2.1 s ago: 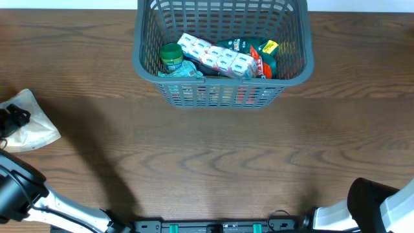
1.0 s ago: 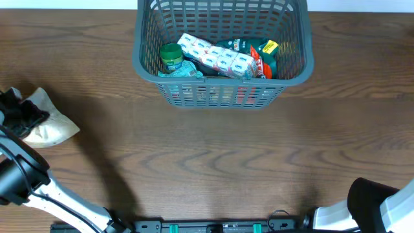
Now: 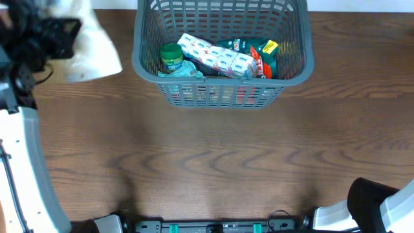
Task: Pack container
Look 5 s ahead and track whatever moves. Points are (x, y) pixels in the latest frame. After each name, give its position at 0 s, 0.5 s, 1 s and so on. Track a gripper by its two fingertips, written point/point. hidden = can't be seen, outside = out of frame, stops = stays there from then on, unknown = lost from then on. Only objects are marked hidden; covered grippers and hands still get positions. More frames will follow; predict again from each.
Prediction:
cream plastic pouch: (78, 39) (135, 16) (197, 23) (209, 38) (201, 52) (197, 54) stops
robot's left gripper: (73, 19)/(73, 19) outside (207, 1)/(208, 1) (212, 31)/(212, 31) (203, 53)/(204, 53) (187, 49)/(214, 56) (188, 29)/(217, 38) (82, 35)/(129, 36) (64, 51)/(113, 49) (60, 51)/(109, 48) outside/(51, 43)

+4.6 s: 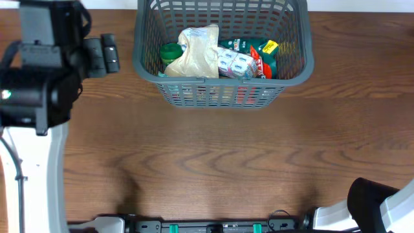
robot's left gripper: (54, 52)/(103, 47) outside/(40, 46) (24, 109)/(62, 83) (68, 133)/(95, 113) (87, 140)/(112, 124) (95, 140)/(124, 129) (99, 138)/(132, 133) (101, 137)/(135, 136) (103, 135)/(138, 138) (99, 137)/(134, 136) (97, 137)/(133, 136)

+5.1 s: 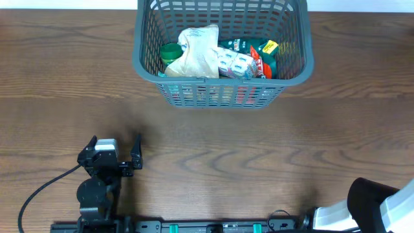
robot's right gripper: outside outside outside outside outside/(409, 9) outside outside (319, 59)/(372, 49) (321, 113)/(371, 106) (305, 133)/(351, 124) (290, 139)/(330, 129)

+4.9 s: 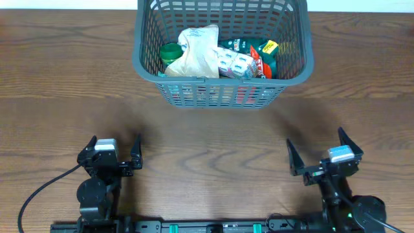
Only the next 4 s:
robot's right gripper: (293, 138)/(334, 129) (285, 138)/(321, 131) stops

